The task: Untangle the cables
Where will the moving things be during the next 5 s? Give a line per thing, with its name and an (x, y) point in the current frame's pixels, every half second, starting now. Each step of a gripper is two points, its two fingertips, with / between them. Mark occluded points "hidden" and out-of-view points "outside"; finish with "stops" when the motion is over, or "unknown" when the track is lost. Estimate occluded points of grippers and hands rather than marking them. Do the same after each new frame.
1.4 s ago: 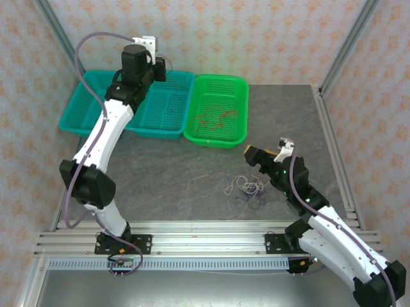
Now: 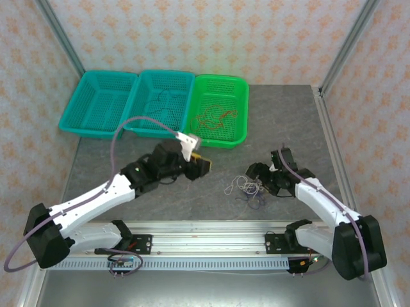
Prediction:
purple cable: (253, 198) (247, 195) (241, 192) (240, 191) (240, 191) (241, 191) (236, 187) (226, 180) (220, 176) stops
purple cable: (255, 197) (249, 194) (243, 191) (242, 189) (242, 190) (242, 191) (238, 188) (231, 184) (227, 181) (226, 178) (225, 175)
white cable: (247, 186) (243, 182) (240, 177) (238, 175) (240, 176) (242, 178) (242, 177) (242, 176) (242, 176) (240, 174) (238, 173)
robot's left gripper: (200, 156)/(210, 161) (204, 172)/(213, 178) (214, 186)/(220, 196) (226, 172)/(229, 191) (229, 179)/(229, 193) (234, 184)/(234, 190) (223, 180)/(223, 180) (189, 153)/(189, 153) (187, 156)/(187, 156) (172, 149)/(172, 149) (169, 177)/(171, 178)
robot's right gripper: (249, 174)/(263, 185) (242, 176)/(242, 176) (244, 173)/(244, 173) (246, 171)/(247, 171) (249, 173)/(250, 173) (250, 173)/(250, 173) (261, 174)/(261, 174) (273, 177)/(278, 186) (230, 162)/(244, 157) (221, 158)/(227, 155) (226, 157)/(226, 156)

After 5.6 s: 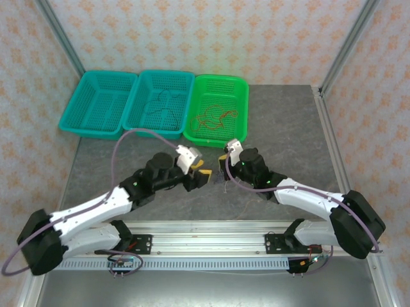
purple cable: (219, 175) (222, 172) (220, 156) (205, 151) (195, 159) (195, 155) (201, 154) (215, 164) (224, 168) (228, 167) (222, 167)
purple cable: (225, 177) (227, 175) (232, 164) (230, 164) (218, 174) (228, 168) (247, 157) (253, 153) (250, 146) (251, 147) (264, 150)
white cable: (234, 177) (233, 175) (230, 161) (226, 166) (221, 178) (230, 171) (247, 158) (251, 152) (249, 146) (249, 146) (261, 145)
robot's left gripper: (203, 162)/(211, 171) (221, 159)/(221, 159) (197, 139)/(197, 139) (161, 127)/(161, 127) (178, 135)/(178, 135) (152, 133)/(152, 133) (128, 131)/(128, 131) (157, 161)/(164, 161) (195, 162)/(203, 169) (238, 160)/(245, 169) (232, 156)/(232, 156)
robot's right gripper: (221, 158)/(221, 158) (224, 159)/(224, 159) (236, 158)/(238, 158) (259, 168)/(262, 169) (202, 166)/(215, 157) (213, 159)/(218, 158) (260, 166)/(261, 167) (254, 145)/(255, 145) (249, 140)/(250, 140) (250, 142)/(250, 142) (265, 144)/(266, 144)

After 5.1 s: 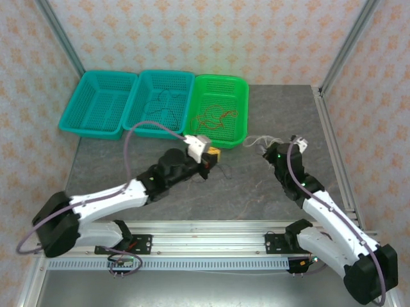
purple cable: (219, 168) (179, 138) (160, 57) (161, 77) (163, 106) (165, 115) stops
purple cable: (268, 151) (283, 163) (283, 164) (281, 167) (278, 170) (249, 172) (216, 179) (214, 184) (218, 187) (217, 187) (216, 182)
white cable: (265, 145) (279, 160) (280, 160) (277, 163) (274, 166) (248, 170) (229, 179) (228, 188) (231, 195) (231, 195) (233, 198)
robot's left gripper: (220, 151)/(220, 151) (179, 120)/(179, 120) (129, 5)/(129, 5) (144, 15)/(144, 15) (157, 81)/(163, 81) (129, 67)/(152, 63) (163, 142)/(183, 145) (181, 161)/(198, 173) (201, 177)/(210, 181) (204, 181)/(210, 183) (205, 181)/(205, 181)
robot's right gripper: (274, 145)/(275, 145) (287, 159)/(287, 160) (285, 159)/(285, 160) (286, 163)/(287, 164) (279, 162)/(280, 163) (248, 164)/(249, 165) (223, 169)/(233, 172) (239, 174)/(250, 177) (246, 168)/(258, 173) (245, 170)/(258, 175) (227, 176)/(241, 177)

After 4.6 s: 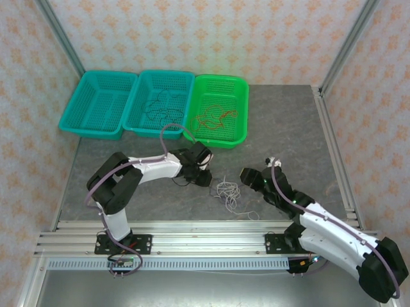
purple cable: (217, 187) (216, 181) (214, 175) (210, 172) (214, 174) (218, 177) (217, 173) (216, 167) (213, 166) (209, 168) (203, 165)
white cable: (231, 195) (234, 198) (238, 200) (247, 187) (247, 179) (245, 178) (252, 179) (266, 180) (266, 181) (257, 181) (256, 182)
robot's left gripper: (204, 181)/(209, 183) (204, 181)/(204, 181) (187, 158)/(187, 158) (152, 167)/(152, 167) (163, 181)/(170, 181) (191, 162)/(202, 166) (203, 171)/(212, 173) (184, 155)/(184, 155) (159, 151)/(159, 151) (165, 152)/(165, 152) (158, 146)/(158, 146)
robot's right gripper: (245, 171)/(257, 175) (222, 180)/(237, 179) (246, 180)/(250, 181) (276, 176)/(276, 176) (259, 162)/(259, 162) (256, 162)/(256, 162) (256, 162)/(256, 162) (283, 171)/(283, 171) (293, 176)/(294, 177) (230, 168)/(245, 162) (226, 167)/(232, 160)

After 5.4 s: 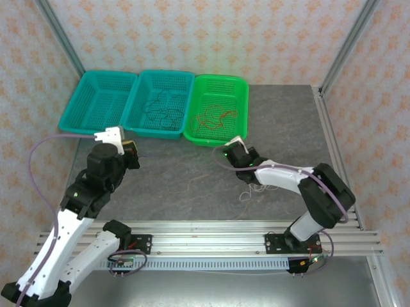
purple cable: (190, 159) (204, 169) (215, 176) (223, 181) (224, 181) (214, 171) (198, 155) (198, 142) (187, 139) (171, 141) (106, 80)
white cable: (256, 184) (250, 180) (242, 183) (235, 185) (235, 185) (242, 179) (246, 173) (242, 172) (247, 176) (256, 181) (261, 178)
robot's left gripper: (131, 142)/(131, 142) (160, 162)/(161, 162) (195, 160)/(205, 166) (232, 164)/(243, 172) (234, 160)/(235, 161) (201, 140)/(201, 140) (163, 131)/(163, 131) (175, 112)/(175, 112) (171, 110)/(171, 110) (112, 100)/(112, 100) (93, 60)/(93, 60)
robot's right gripper: (248, 154)/(248, 154) (239, 151)/(239, 150) (230, 153)/(231, 152) (231, 153)/(232, 152) (236, 150)/(236, 150) (251, 154)/(257, 153) (279, 157)/(292, 164) (228, 158)/(243, 155) (218, 166)/(230, 162) (250, 164)/(250, 164) (265, 163)/(265, 163)

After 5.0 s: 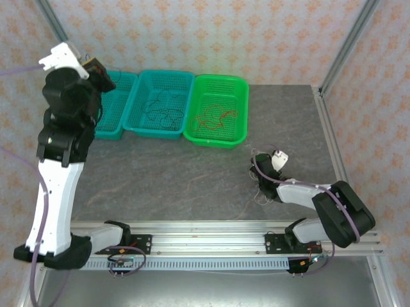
purple cable: (106, 80) (134, 75) (154, 92) (162, 105) stops
white cable: (261, 178) (261, 175) (257, 175) (242, 181) (233, 184) (232, 181) (227, 167) (219, 160) (205, 160) (202, 161) (205, 157)
robot's left gripper: (93, 61)/(93, 61) (118, 30)/(118, 30) (139, 89)/(157, 81) (164, 98)/(184, 110) (203, 165)/(214, 182) (214, 169)/(214, 169) (199, 146)/(199, 146) (151, 126)/(151, 126) (169, 138)/(169, 138) (166, 140)/(166, 140) (119, 136)/(119, 136)
robot's right gripper: (265, 163)/(265, 163) (265, 159)/(265, 159) (262, 160)/(262, 160) (235, 170)/(235, 170) (221, 175)/(221, 175) (221, 172)/(221, 172) (238, 170)/(245, 170) (255, 169)/(260, 171) (215, 164)/(232, 160) (189, 164)/(203, 157) (224, 162)/(226, 162)

